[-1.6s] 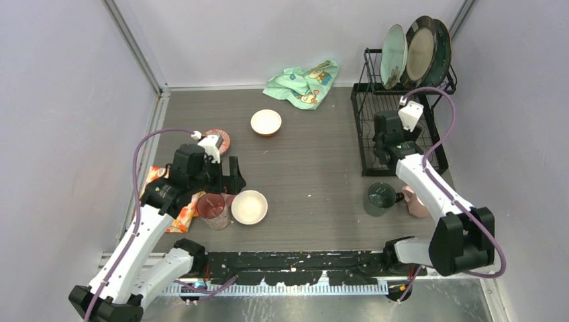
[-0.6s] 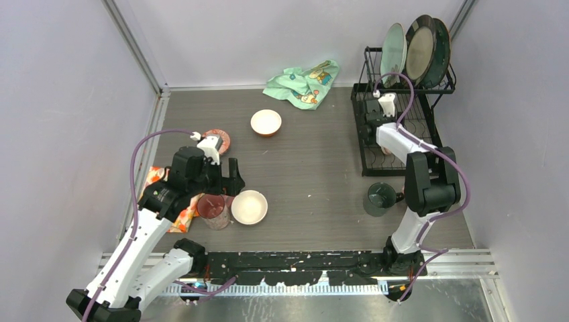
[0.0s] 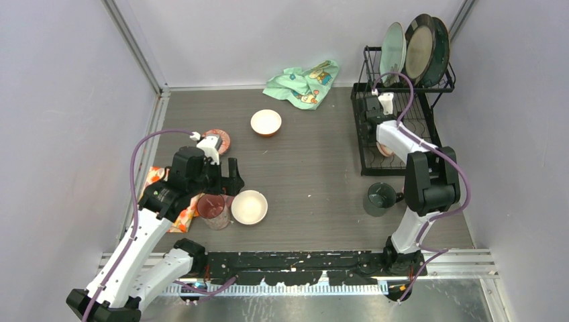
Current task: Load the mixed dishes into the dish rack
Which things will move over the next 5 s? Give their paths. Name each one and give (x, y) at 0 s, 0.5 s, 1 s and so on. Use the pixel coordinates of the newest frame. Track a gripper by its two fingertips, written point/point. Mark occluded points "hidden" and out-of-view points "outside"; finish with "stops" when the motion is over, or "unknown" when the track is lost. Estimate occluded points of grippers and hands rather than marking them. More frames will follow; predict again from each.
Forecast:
white bowl with red motif: (387, 145) (383, 148) (380, 151) (376, 147) (377, 145) (377, 143) (376, 142) (375, 130) (374, 116) (378, 109) (377, 108)
right gripper: (370, 133)/(378, 138) (374, 137)/(384, 147) (378, 141)/(390, 156) (381, 143)/(393, 159) (386, 136)/(395, 156) (384, 135)/(392, 156) (381, 137)/(386, 158) (381, 128)/(385, 150) (383, 117)/(385, 138) stops

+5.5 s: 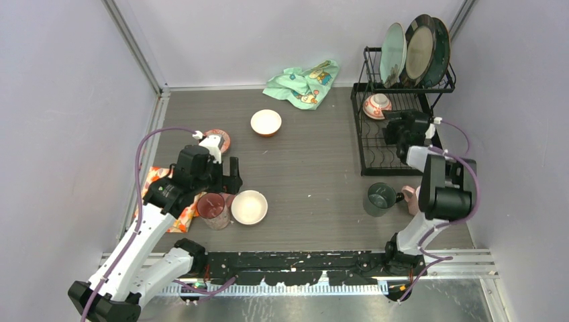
orange bowl with white interior: (266, 123) (266, 123) (266, 123) (266, 123) (266, 123) (267, 123) (269, 124) (270, 130) (271, 131) (270, 140) (267, 147)
left gripper: (242, 183)/(235, 157) (236, 178)/(234, 147) (246, 139)/(246, 108) (257, 124)/(254, 96) (260, 121)/(255, 96) (262, 123)/(258, 104) (260, 125)/(259, 118) (258, 133)/(258, 128) (260, 137)/(258, 133) (261, 145)/(259, 142) (257, 153)/(255, 149)
right gripper: (383, 113)/(385, 136) (364, 132)/(375, 154) (324, 150)/(347, 163) (329, 154)/(350, 168) (327, 156)/(348, 171) (328, 155)/(350, 170) (329, 156)/(350, 171) (328, 153)/(349, 170) (313, 144)/(336, 165) (280, 144)/(306, 163) (269, 150)/(289, 165)

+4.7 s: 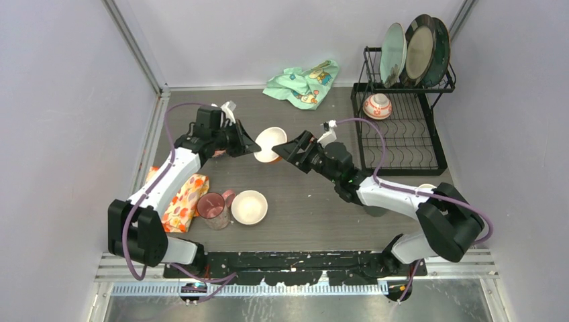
orange bowl with white interior: (270, 144) (264, 149) (265, 152) (275, 147) (324, 129) (376, 138) (392, 144) (392, 145) (394, 147) (397, 150) (399, 151)
left gripper: (261, 149)/(260, 147) (254, 155)/(253, 151) (256, 159)/(254, 156) (259, 159)/(250, 162) (264, 172)/(247, 149) (263, 185)/(248, 153) (262, 189)/(248, 157) stops
right gripper: (273, 149)/(298, 166) (266, 150)/(283, 164) (265, 148)/(280, 159) (276, 141)/(289, 153) (326, 124)/(334, 137) (371, 138)/(377, 147) (379, 142)/(385, 149) (373, 138)/(380, 143) (371, 135)/(380, 140) (370, 133)/(382, 136) (380, 132)/(395, 138)

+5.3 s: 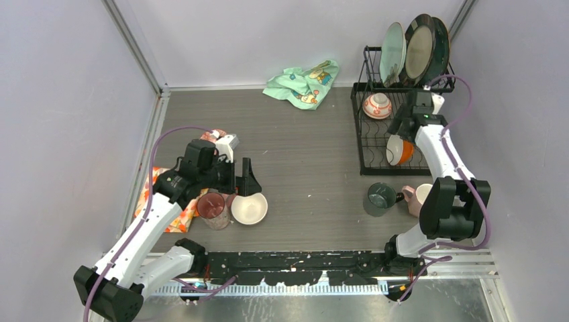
orange bowl with white interior: (400, 150) (399, 150) (397, 149) (384, 154) (381, 157) (390, 155) (399, 153) (400, 153) (404, 147) (409, 140) (412, 135)
right gripper: (389, 132)/(405, 141) (391, 140)/(412, 156) (386, 137)/(406, 154) (379, 140)/(399, 153) (376, 144)/(395, 155) (386, 142)/(401, 150) (392, 134)/(408, 145) (394, 140)/(411, 154) (397, 139)/(413, 156) (401, 136)/(416, 155) (407, 131)/(419, 153)

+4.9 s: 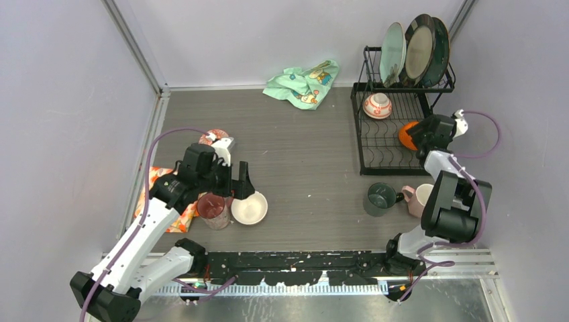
orange bowl with white interior: (413, 135) (411, 131) (409, 128) (408, 118) (406, 112) stops
left gripper: (254, 191)/(244, 162) (254, 191)/(244, 162) (254, 191)/(244, 162) (253, 190)/(244, 162) (251, 189)/(242, 161) (245, 188)/(240, 159) (238, 177)/(236, 146) (216, 145)/(205, 118) (209, 141)/(198, 121) (210, 146)/(204, 135) (209, 148)/(208, 141)
right gripper: (406, 132)/(419, 154) (410, 129)/(420, 152) (414, 126)/(421, 149) (419, 118)/(421, 142) (418, 110)/(417, 134) (415, 112)/(414, 135) (400, 119)/(403, 138) (349, 133)/(369, 151) (346, 136)/(368, 154) stops

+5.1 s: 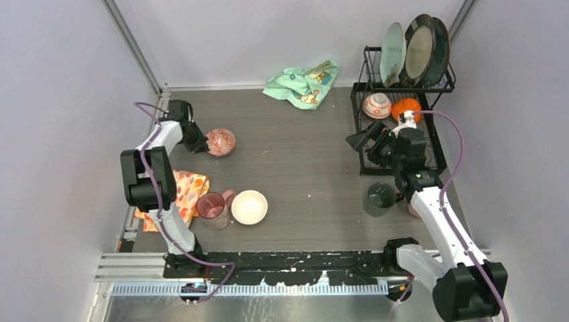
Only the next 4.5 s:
bowl with red patterned interior: (220, 142) (222, 134) (242, 144) (259, 156) (262, 161) (263, 164) (263, 163) (263, 162) (263, 160) (273, 153)
left gripper: (209, 149)/(208, 141) (212, 142)/(209, 138) (231, 152)/(229, 148) (247, 161)/(245, 157) (250, 165)/(249, 161) (252, 167)/(251, 164) (252, 167)/(251, 164) (253, 167)/(250, 164) (254, 166)/(246, 166) (256, 166)/(246, 168)
right gripper: (346, 139)/(367, 156) (343, 140)/(365, 157) (319, 143)/(338, 159) (295, 148)/(311, 161) (278, 154)/(295, 165) (265, 158)/(283, 167) (261, 157)/(279, 166) (262, 158)/(276, 164) (263, 157)/(276, 164) (274, 150)/(287, 159)

